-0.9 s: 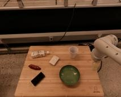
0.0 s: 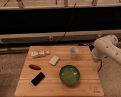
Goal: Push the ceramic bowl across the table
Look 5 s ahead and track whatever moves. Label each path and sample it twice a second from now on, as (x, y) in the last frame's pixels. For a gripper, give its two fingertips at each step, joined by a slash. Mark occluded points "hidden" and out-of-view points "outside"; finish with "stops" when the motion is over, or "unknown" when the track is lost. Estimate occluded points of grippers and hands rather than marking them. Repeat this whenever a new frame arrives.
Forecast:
green ceramic bowl: (70, 75) (70, 75) (70, 75) (70, 75) (70, 75) (70, 75) (70, 75) (69, 75) (66, 75) (64, 75) (60, 75)
robot's right gripper: (93, 70)/(90, 57) (93, 70)/(90, 57) (91, 72)/(87, 59) (88, 76)/(84, 62) (85, 77)/(81, 64) (83, 79)/(79, 65) (81, 79)/(78, 67) (80, 77)/(78, 70) (78, 74)/(78, 73) (75, 75)/(74, 74) (72, 76)/(71, 74)

